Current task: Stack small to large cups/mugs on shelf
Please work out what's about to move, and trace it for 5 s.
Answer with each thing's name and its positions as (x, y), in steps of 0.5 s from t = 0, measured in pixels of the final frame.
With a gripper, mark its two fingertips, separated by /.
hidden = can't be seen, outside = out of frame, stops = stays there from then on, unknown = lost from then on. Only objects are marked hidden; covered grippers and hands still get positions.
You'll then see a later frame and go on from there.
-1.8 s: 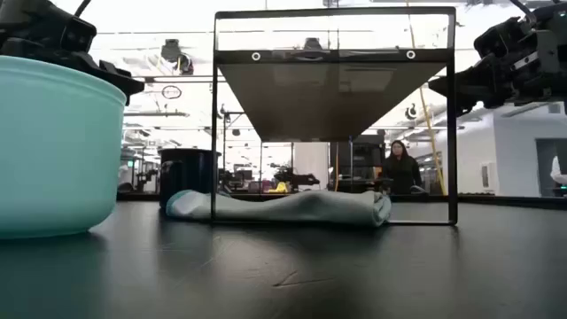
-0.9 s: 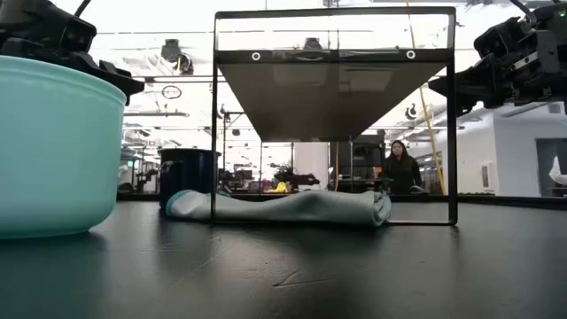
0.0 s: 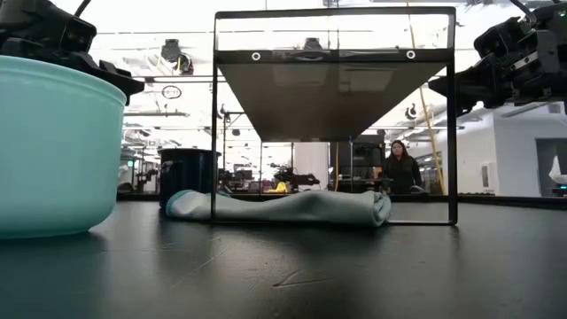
left gripper: (144, 85)/(142, 89) (144, 85)/(142, 89) (144, 85)/(142, 89) (144, 85)/(142, 89) (144, 85)/(142, 89) (144, 85)/(142, 89) (144, 85)/(142, 89) (144, 85)/(142, 89) (144, 83)/(142, 87) (145, 70)/(144, 75) (145, 54)/(145, 59)

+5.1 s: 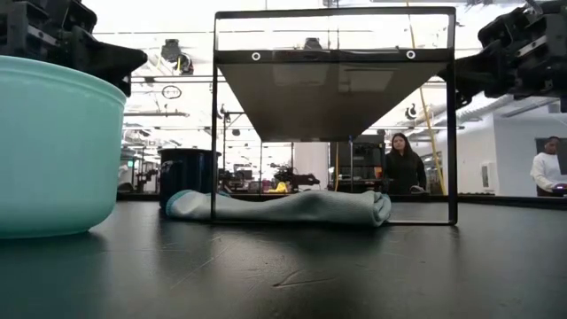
right gripper: (434, 68)/(436, 73) (462, 22)/(463, 27) outside outside outside outside outside outside outside outside outside

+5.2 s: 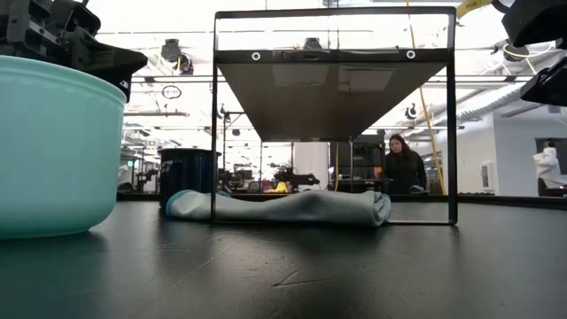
clear glass cup: hidden hidden hidden hidden hidden hidden hidden (539, 50) (521, 27) (475, 4) (412, 8)
black metal frame shelf: (334, 116) (334, 116) (334, 116) (334, 116) (334, 116) (334, 116) (334, 116) (334, 116) (328, 116) (322, 115) (322, 115)

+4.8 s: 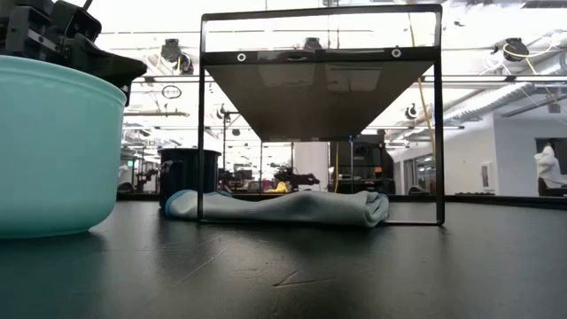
clear glass cup: (432, 2) (383, 18) (356, 23) (340, 26) (338, 24) (341, 30) (344, 34) (345, 34) (344, 34) (348, 41) (348, 41)
right gripper: outside (384, 2)/(377, 5) (360, 7)/(353, 11) (345, 10)/(338, 14) (342, 8)/(335, 12) (346, 14)/(339, 17) (349, 18)/(342, 21) (349, 18)/(342, 21) (349, 18)/(340, 21) (360, 25)/(335, 29) (369, 2)/(331, 5)

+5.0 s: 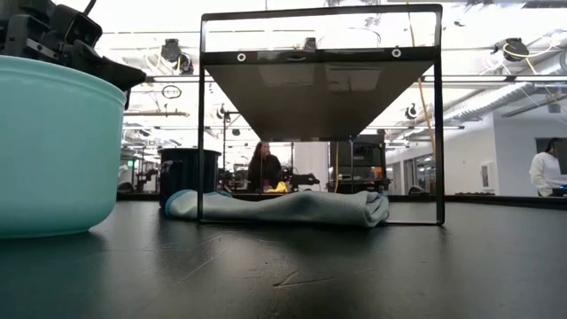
left gripper: (145, 74)/(144, 79) (146, 75)/(145, 80) (147, 76)/(146, 80) (145, 75)/(145, 80) (143, 74)/(142, 78) (143, 74)/(142, 78) (134, 66)/(134, 72) (122, 44)/(124, 48) (99, 11)/(107, 14) (98, 16)/(115, 28) (96, 15)/(118, 30)
right gripper: (369, 2)/(331, 5) outside outside outside (451, 11)/(455, 16) (458, 29)/(461, 33) (461, 45)/(463, 49) (462, 48)/(463, 53) (462, 49)/(463, 53) stops

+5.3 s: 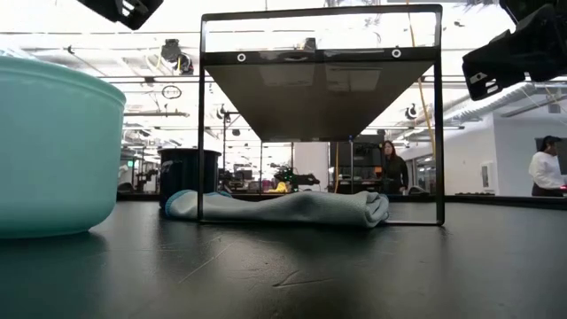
large mint green cup: (43, 147) (43, 147) (43, 147) (43, 147) (43, 147) (43, 147) (43, 147) (43, 147) (40, 147) (31, 150) (39, 153)
left gripper: (93, 7)/(116, 21) (84, 40)/(127, 61) (67, 82)/(113, 96) (69, 89)/(115, 103) (71, 97)/(118, 109) (74, 104)/(121, 116) (76, 112)/(125, 123) (78, 112)/(125, 123) (100, 115)/(115, 121) (103, 115)/(111, 118) (106, 110)/(115, 113)

